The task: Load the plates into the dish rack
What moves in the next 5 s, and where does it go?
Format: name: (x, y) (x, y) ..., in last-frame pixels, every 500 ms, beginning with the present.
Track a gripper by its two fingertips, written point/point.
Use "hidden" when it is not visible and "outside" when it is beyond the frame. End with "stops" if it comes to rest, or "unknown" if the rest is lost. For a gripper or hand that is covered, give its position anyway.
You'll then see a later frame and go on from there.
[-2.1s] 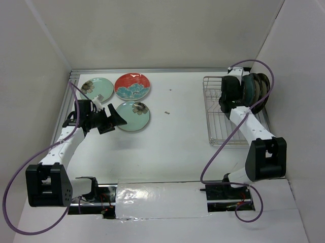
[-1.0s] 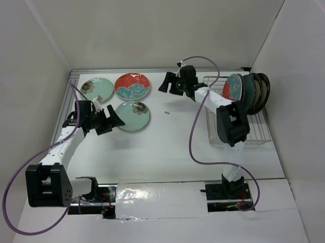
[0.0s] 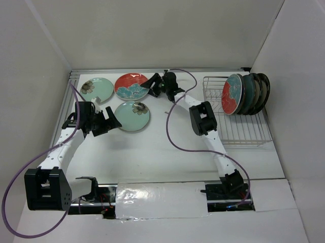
red plate with teal flower: (132, 87) (134, 88) (151, 85) (185, 75) (220, 67) (229, 84) (229, 89) (226, 94) stops
robot's right gripper: (140, 87)/(145, 93) (142, 92)/(142, 93) (159, 89)/(160, 89) (189, 74)/(190, 74) (231, 73)/(232, 73) (240, 87)/(241, 87) (238, 90)/(239, 90) (230, 88)/(238, 89) (212, 65)/(227, 65) (158, 102)/(168, 102) (144, 119)/(152, 121)

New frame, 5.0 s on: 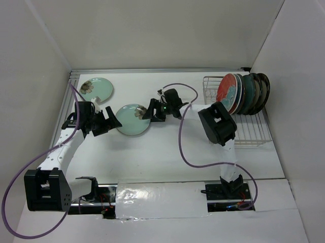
green plate with flower: (133, 119) (127, 121) (152, 97) (188, 74) (217, 79) (225, 86) (222, 91) hidden (222, 95) stops
robot's left gripper: (108, 131)/(121, 125) (108, 131)/(121, 125) (108, 130)/(121, 125) (108, 130)/(121, 124) (108, 131)/(121, 125) (108, 131)/(121, 125) (108, 131)/(121, 125) (109, 132)/(122, 126) (108, 119)/(119, 110) (95, 120)/(98, 108) (94, 104)/(95, 94)
robot's right gripper: (143, 119)/(150, 121) (141, 122)/(141, 122) (156, 104)/(156, 104) (203, 75)/(203, 75) (234, 90)/(234, 90) (238, 88)/(238, 88) (230, 95)/(231, 95) (217, 90)/(227, 90) (201, 71)/(217, 72) (184, 89)/(198, 89) (182, 92)/(196, 92)

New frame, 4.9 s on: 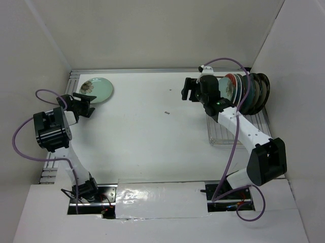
green plate with flower: (96, 90) (99, 87) (109, 94) (130, 103) (145, 107) (155, 106) (205, 83) (224, 88) (218, 89) (215, 94) (217, 96)
robot's left gripper: (94, 108)/(95, 97) (96, 99)/(96, 99) (101, 106)/(101, 106) (118, 113)/(118, 113) (129, 116)/(129, 116) (124, 117)/(131, 111) (116, 124)/(130, 119) stops
robot's right gripper: (182, 92)/(196, 92) (183, 92)/(196, 92) (173, 96)/(186, 96) (156, 103)/(168, 103) (152, 109)/(155, 109) (164, 106)/(166, 106) (211, 84)/(214, 84) (228, 86)/(231, 86) (223, 91)/(226, 91) (219, 97)/(222, 97) (217, 90)/(229, 91)

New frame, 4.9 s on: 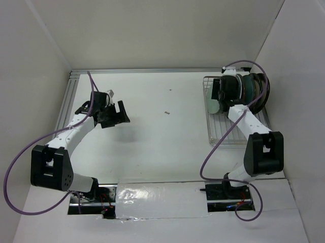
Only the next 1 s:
robot's left gripper: (115, 125)/(129, 121) (112, 123)/(127, 119) (108, 128)/(123, 125)
robot's right gripper: (216, 92)/(227, 92) (225, 82)/(245, 85) (228, 103)/(248, 108)

